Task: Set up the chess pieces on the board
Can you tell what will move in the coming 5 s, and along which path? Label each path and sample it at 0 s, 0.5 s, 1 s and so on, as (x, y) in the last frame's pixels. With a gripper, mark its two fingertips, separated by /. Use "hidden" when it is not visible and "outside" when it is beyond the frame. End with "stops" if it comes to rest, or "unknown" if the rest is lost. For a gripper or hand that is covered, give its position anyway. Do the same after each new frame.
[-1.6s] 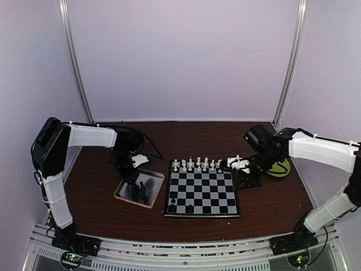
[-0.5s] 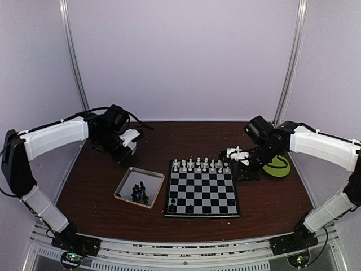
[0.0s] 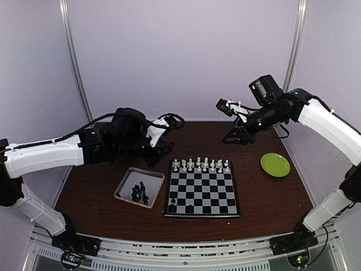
black chess knight: hidden hidden hidden hidden hidden (220, 165) (222, 204) (223, 208) stops
left gripper: (171, 150)/(172, 146) (185, 146)/(186, 142) (196, 143)/(197, 139) (197, 143)/(198, 139) (185, 138)/(188, 128) (149, 121)/(157, 106) (135, 124)/(142, 110) (136, 126)/(143, 113) (137, 128)/(144, 115) stops
right gripper: (223, 143)/(223, 139) (209, 139)/(208, 135) (197, 136)/(196, 132) (197, 138)/(196, 134) (205, 144)/(205, 141) (220, 166)/(220, 163) (222, 205)/(221, 201) (224, 210)/(223, 206) (224, 210)/(223, 207) (224, 209)/(223, 205) (223, 199)/(222, 194)

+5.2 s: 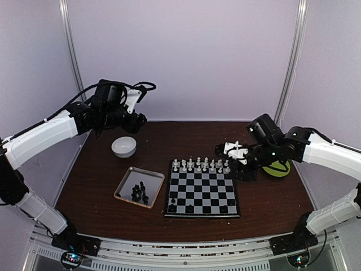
black chess pawn: (118, 195) (118, 195) (118, 195) (118, 195) (118, 195) (120, 192) (134, 161) (173, 177) (183, 187) (189, 194) (189, 199)
left gripper: (139, 129)/(147, 119) (127, 162)/(133, 157) (118, 189)/(123, 187) (117, 194)/(122, 192) (117, 195)/(121, 194) (118, 192)/(121, 191) (132, 161)/(136, 160) (171, 177)/(175, 175) (182, 187)/(185, 186) (187, 194)/(191, 193) (188, 199)/(191, 198)
right gripper: (234, 180)/(234, 175) (238, 172)/(237, 168) (240, 168)/(240, 164) (239, 171)/(239, 167) (239, 174)/(239, 170) (239, 175)/(239, 171) (239, 175)/(239, 171) (240, 176)/(240, 172) (241, 175)/(241, 171) stops

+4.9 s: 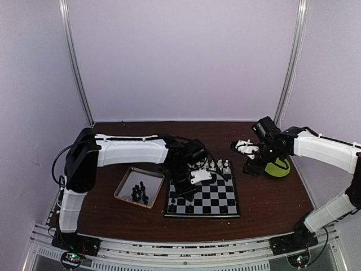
black chess pawn: (136, 188) (136, 188) (136, 188) (136, 188) (136, 188) (136, 188) (136, 188) (136, 188) (136, 188) (136, 188) (140, 176)
left gripper: (188, 199)/(191, 198) (187, 201)/(191, 200) (187, 201)/(191, 200) (186, 202)/(191, 200) (188, 198)/(193, 197) (149, 173)/(154, 171) (133, 176)/(139, 175) (131, 185)/(136, 184) (132, 188)/(137, 186) (134, 188)/(138, 187) (139, 177)/(142, 175)

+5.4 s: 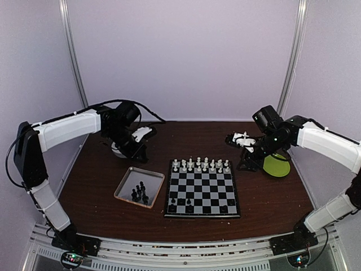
black chess pawn: (146, 161) (170, 170) hidden hidden hidden hidden (182, 169) (188, 168) hidden hidden hidden
left gripper: (144, 162)/(147, 160) (174, 173)/(176, 171) (188, 181)/(190, 178) (188, 181)/(191, 178) (188, 181)/(191, 178) (185, 177)/(187, 175) (181, 170)/(183, 168) (191, 168)/(192, 166) (198, 168)/(199, 165) (203, 168)/(204, 165) (206, 167)/(206, 164)
right gripper: (237, 171)/(237, 167) (217, 170)/(216, 165) (197, 182)/(195, 177) (194, 186)/(193, 181) (195, 187)/(194, 182) (196, 184)/(194, 179) (196, 174)/(195, 170) (198, 168)/(197, 164) stops

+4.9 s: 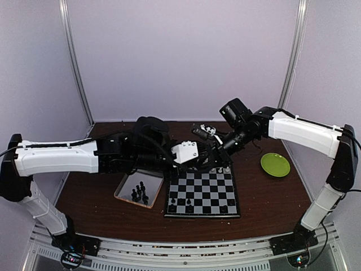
left gripper: (206, 167)/(206, 164) (206, 169)/(206, 166) (206, 192)/(208, 190) (218, 198)/(221, 195) (220, 200)/(223, 198) (220, 202)/(224, 200) (220, 203)/(224, 200) (220, 203)/(224, 200) (211, 177)/(215, 173) (158, 168)/(163, 164) (133, 185)/(139, 183)
right gripper: (196, 170)/(195, 165) (206, 168)/(205, 164) (250, 153)/(250, 150) (252, 150)/(252, 147) (252, 150)/(251, 147) (251, 151)/(250, 148) (251, 151)/(250, 149) (250, 152)/(250, 149) (250, 154)/(249, 151) (249, 157)/(249, 155) (249, 160)/(248, 157)

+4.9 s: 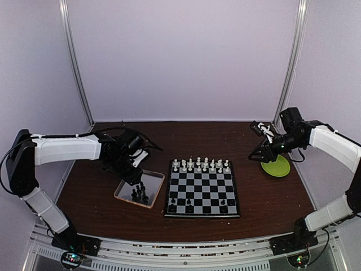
black chess pawn: (134, 193) (134, 193) (134, 193) (134, 193) (134, 193) (134, 193) (134, 193) (132, 190) (149, 164) (188, 177) (201, 191)
left gripper: (134, 185)/(139, 182) (128, 187)/(134, 185) (130, 192)/(136, 190) (132, 192)/(137, 189) (133, 191)/(138, 189) (133, 191)/(138, 189) (133, 192)/(136, 190) (130, 189)/(133, 188) (147, 164)/(151, 163) (187, 177)/(190, 176) (199, 192)/(203, 190)

